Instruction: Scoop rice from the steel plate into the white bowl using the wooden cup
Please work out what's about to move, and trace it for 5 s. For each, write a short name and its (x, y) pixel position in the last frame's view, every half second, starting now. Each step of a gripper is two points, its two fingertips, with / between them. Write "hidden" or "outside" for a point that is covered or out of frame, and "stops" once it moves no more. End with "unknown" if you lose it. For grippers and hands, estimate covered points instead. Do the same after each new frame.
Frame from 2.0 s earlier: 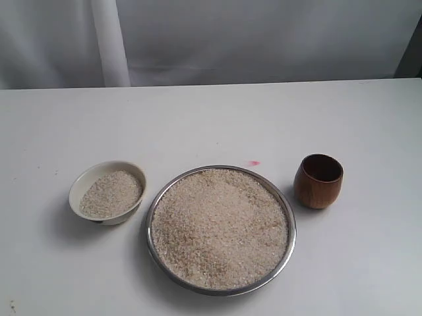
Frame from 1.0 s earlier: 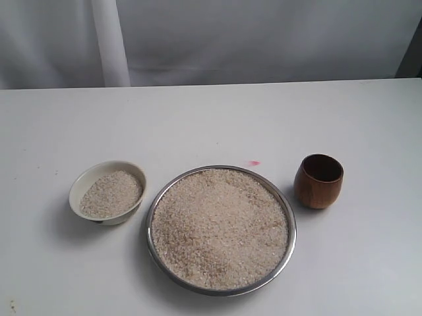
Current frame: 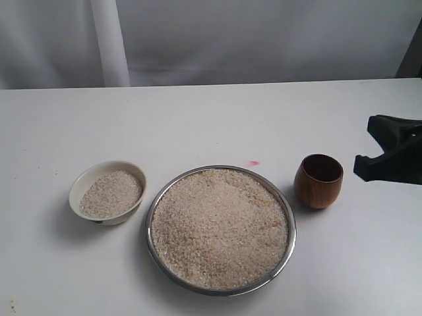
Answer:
brown wooden cup: (318, 181) (318, 181) (318, 181) (318, 181) (318, 181) (318, 181) (318, 181) (318, 181) (317, 179) (315, 177) (314, 170)
robot's right gripper: (374, 121)/(374, 121) (366, 153)/(366, 153) (347, 198)/(347, 198) (339, 215)/(339, 215) (313, 224)/(363, 203) (310, 215)/(364, 198) (304, 182)/(359, 167) (289, 184)/(338, 171) (284, 179)/(332, 166) (283, 177)/(327, 164) (285, 177)/(319, 166)

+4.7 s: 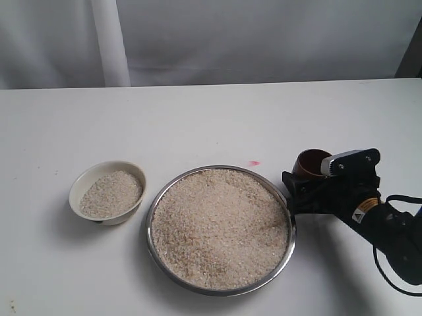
brown wooden cup: (315, 176) (314, 166) (326, 143) (334, 117) (316, 120) hidden hidden hidden hidden hidden hidden
robot's right gripper: (285, 177)/(320, 166) (283, 177)/(317, 166) (294, 151)/(331, 137) (317, 135)/(355, 96) (309, 165)/(323, 112) (288, 164)/(287, 117) (274, 178)/(251, 139) (262, 177)/(237, 142) (256, 203)/(229, 167) (259, 217)/(234, 178) (256, 225)/(233, 185)

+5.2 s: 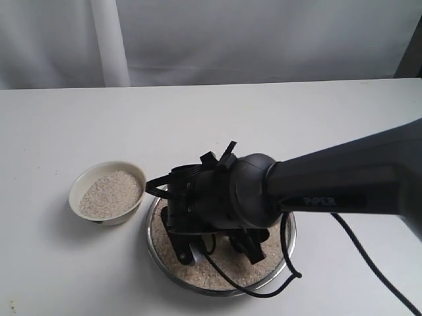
brown wooden cup: hidden hidden (226, 228) (217, 228) (208, 228) (203, 225) (196, 221) (199, 200) (199, 179) (176, 153) (134, 126)
steel plate of rice: (221, 229) (217, 234) (213, 238) (210, 239) (207, 238) stops
robot's right gripper: (253, 229)/(231, 188) (242, 242)/(226, 198) (225, 254)/(220, 206) (215, 257)/(215, 208) (203, 257)/(210, 209) (194, 253)/(203, 206) (188, 250)/(199, 202) (192, 236)/(211, 190) (176, 202)/(208, 162) (162, 175)/(190, 136) (124, 152)/(143, 109)

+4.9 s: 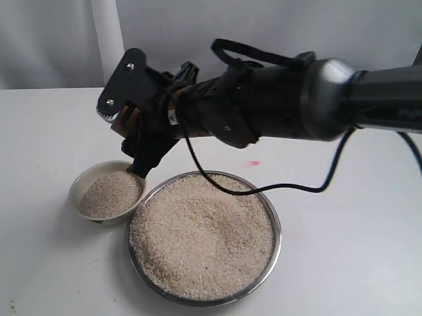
brown wooden cup: (136, 118) (125, 158) (129, 155) (122, 149) (115, 139) (117, 133) (122, 128) (206, 151) hidden hidden (198, 215)
robot's right gripper: (130, 142)/(152, 101) (130, 174)/(132, 130) (138, 167)/(125, 125) (139, 154)/(116, 115) (140, 147)/(108, 113) (135, 146)/(99, 115) (131, 143)/(121, 92) (241, 182)/(225, 138) (254, 200)/(235, 160) (232, 216)/(214, 176) (202, 230)/(189, 187)

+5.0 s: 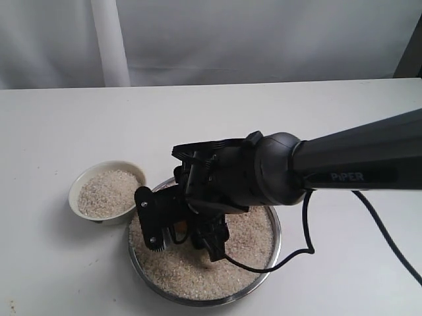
brown wooden cup: (198, 215) (196, 217) (194, 221) (191, 215) (182, 200) (171, 183) (154, 158) (131, 162) (129, 158) hidden (115, 135)
robot's right gripper: (202, 230)/(189, 187) (195, 236)/(189, 191) (184, 243)/(187, 196) (180, 240)/(191, 194) (169, 226)/(187, 182) (156, 207)/(179, 164) (138, 180)/(164, 140) (130, 178)/(131, 133) (130, 169)/(118, 127) (144, 161)/(122, 123) (135, 155)/(105, 120)

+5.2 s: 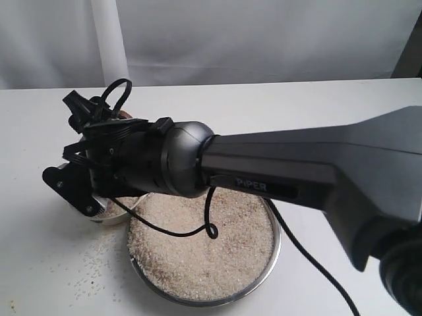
brown wooden cup: (115, 135) (116, 130) hidden hidden hidden hidden (197, 216) (193, 219) (188, 211) (174, 190) (169, 179)
robot's right gripper: (131, 149)/(97, 116) (131, 144)/(95, 113) (146, 142)/(128, 95) (247, 173)/(225, 132) (251, 196)/(226, 161) (229, 216)/(206, 179) (197, 234)/(184, 191) (189, 240)/(186, 194) (175, 233)/(184, 186) (165, 218)/(178, 171) (162, 211)/(175, 165)

